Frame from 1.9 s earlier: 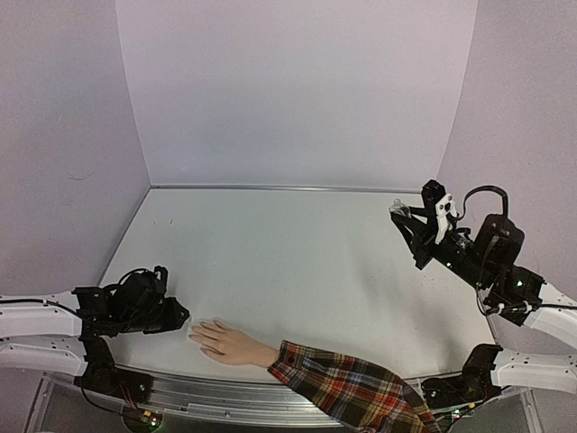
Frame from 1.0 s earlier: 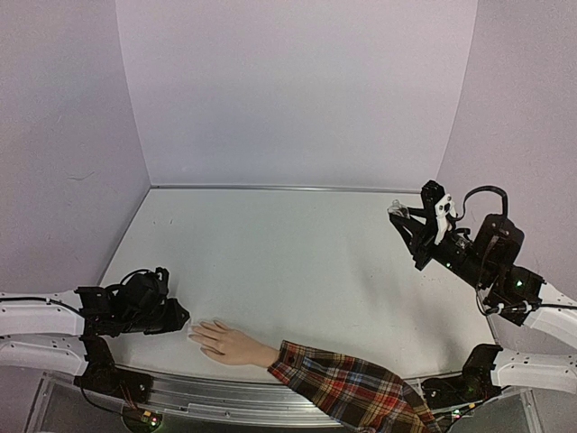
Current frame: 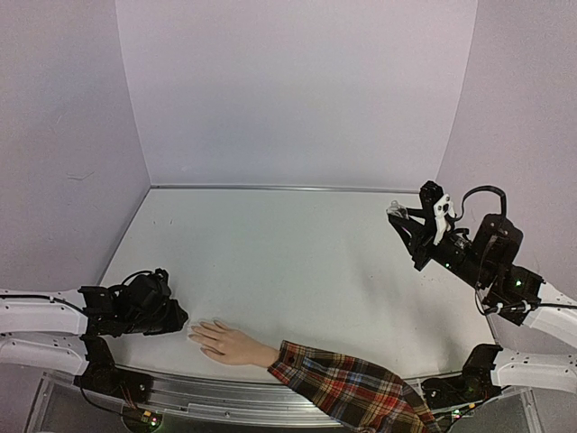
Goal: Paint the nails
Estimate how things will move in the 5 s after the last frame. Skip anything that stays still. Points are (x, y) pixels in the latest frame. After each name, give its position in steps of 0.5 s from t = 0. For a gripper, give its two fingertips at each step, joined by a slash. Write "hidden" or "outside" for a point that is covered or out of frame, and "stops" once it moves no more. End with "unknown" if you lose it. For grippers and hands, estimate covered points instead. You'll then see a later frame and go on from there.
clear nail polish bottle: (398, 213) (398, 213) (398, 213) (398, 213) (398, 213) (398, 213) (398, 213) (397, 213) (388, 216) (375, 222) (372, 221)
right gripper: (389, 216)/(400, 209) (389, 216)/(400, 209) (389, 216)/(400, 209) (389, 216)/(400, 209) (389, 216)/(400, 209) (389, 216)/(400, 209) (389, 216)/(400, 209) (389, 216)/(400, 209) (381, 220)/(390, 213) (369, 226)/(378, 219) (365, 225)/(374, 218)

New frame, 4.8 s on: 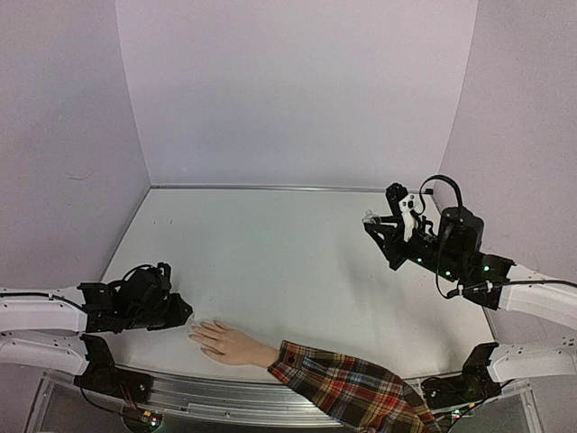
clear nail polish bottle: (371, 221) (372, 220) (373, 220) (373, 219) (374, 218) (374, 218) (361, 223) (325, 231) (294, 229) (288, 225) (287, 225)
white brush cap: (188, 313) (188, 314) (187, 316) (182, 318) (185, 316) (182, 318) (201, 270) (238, 209) (263, 196) (268, 200) (269, 201)
left gripper: (192, 312)/(193, 309) (191, 314)/(192, 311) (190, 317)/(191, 314) (184, 319)/(185, 316) (188, 316)/(188, 312) (184, 318)/(185, 315) (205, 270)/(206, 266) (245, 208)/(246, 204) (270, 195)/(271, 191) (275, 199)/(275, 196) (276, 200)/(276, 197)
right gripper: (365, 226)/(374, 218) (366, 225)/(375, 218) (366, 224)/(376, 217) (367, 224)/(376, 217) (367, 223)/(377, 216) (367, 223)/(377, 216) (354, 228)/(363, 221) (320, 238)/(327, 228) (290, 236)/(296, 225) (284, 233)/(290, 222) (284, 232)/(289, 222)

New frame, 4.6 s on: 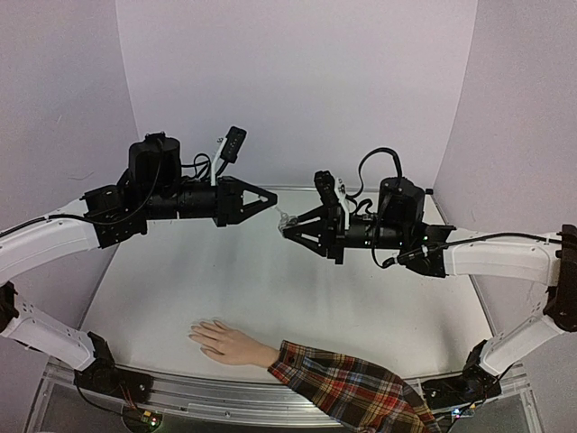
clear nail polish bottle: (288, 225) (287, 225) (286, 225) (285, 224) (283, 222) (285, 218) (285, 208) (294, 195) (295, 184) (296, 186) (297, 189)
white brush cap: (269, 201) (269, 201) (269, 201) (270, 203) (276, 208) (278, 203) (280, 192) (291, 178) (293, 168) stops
left gripper: (276, 200)/(276, 197) (276, 200)/(276, 197) (277, 200)/(277, 197) (277, 203)/(277, 199) (283, 208)/(284, 205) (286, 204)/(287, 201) (287, 193)/(288, 188) (281, 165)/(281, 161) (296, 157)/(296, 152) (295, 163)/(295, 155) (294, 169)/(294, 158)
right gripper: (284, 233)/(289, 222) (283, 232)/(289, 222) (283, 232)/(288, 222) (281, 231)/(287, 221) (279, 229)/(285, 218) (280, 224)/(287, 214) (280, 214)/(287, 204) (287, 199)/(296, 191) (288, 188)/(298, 181) (290, 190)/(298, 181) (292, 192)/(299, 182)

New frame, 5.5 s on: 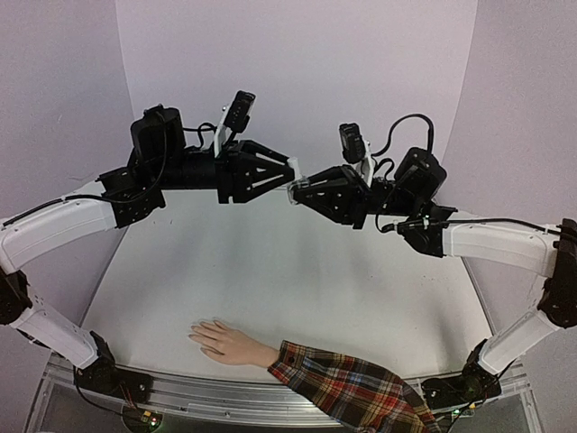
clear nail polish bottle: (298, 191) (298, 171) (297, 163) (295, 161) (298, 165) (298, 174) (288, 169) (288, 160) (296, 161) (300, 164) (291, 168)
white brush cap: (294, 169) (295, 154) (292, 148) (289, 146) (292, 149) (293, 155) (283, 154) (282, 147) (290, 144) (295, 146) (285, 152)
left gripper: (293, 176)/(292, 161) (301, 144)/(301, 137) (302, 137)/(302, 132) (299, 141)/(299, 137) (301, 147)/(300, 143) (297, 169)/(295, 159) (288, 146)/(287, 140) (289, 146)/(289, 142) (295, 146)/(294, 142) (285, 142)/(284, 137) (283, 134)/(281, 128)
right gripper: (294, 194)/(300, 183) (292, 174)/(302, 166) (289, 166)/(301, 159) (287, 164)/(299, 157) (291, 170)/(300, 161) (292, 180)/(300, 169) (281, 174)/(292, 165) (280, 163)/(293, 156) (290, 165)/(300, 156) (294, 168)/(304, 159) (284, 173)/(296, 164)

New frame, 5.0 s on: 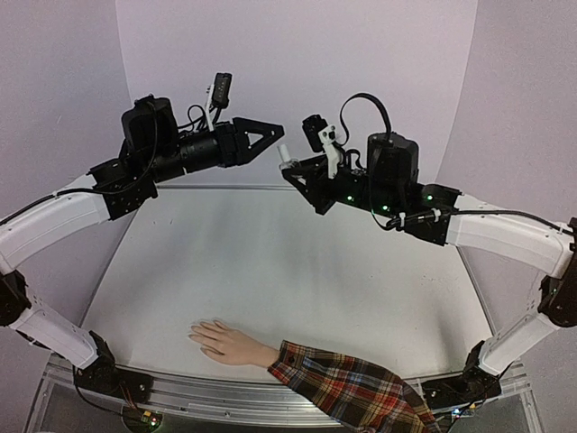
clear nail polish bottle: (290, 169) (288, 164) (295, 170) (300, 180) (284, 169) (288, 162) (294, 177) (297, 178) (294, 176) (296, 171) (293, 161)
white brush cap: (284, 152) (281, 150) (288, 148) (296, 162) (277, 153) (281, 148) (283, 161) (288, 163) (285, 162) (288, 158) (285, 149)
left gripper: (283, 133)/(281, 127) (286, 143)/(286, 139) (297, 152)/(297, 145) (289, 142)/(288, 135) (296, 145)/(293, 139) (291, 145)/(289, 140) (294, 160)/(297, 154) (294, 153)/(295, 147) (291, 148)/(290, 143) (296, 154)/(294, 149) (294, 148)/(293, 143)
right gripper: (283, 173)/(295, 164) (280, 167)/(293, 159) (290, 173)/(299, 162) (296, 186)/(304, 175) (277, 174)/(289, 165) (281, 167)/(294, 158) (291, 182)/(299, 171) (293, 183)/(302, 172) (288, 180)/(300, 171) (290, 176)/(301, 166) (286, 166)/(298, 157)

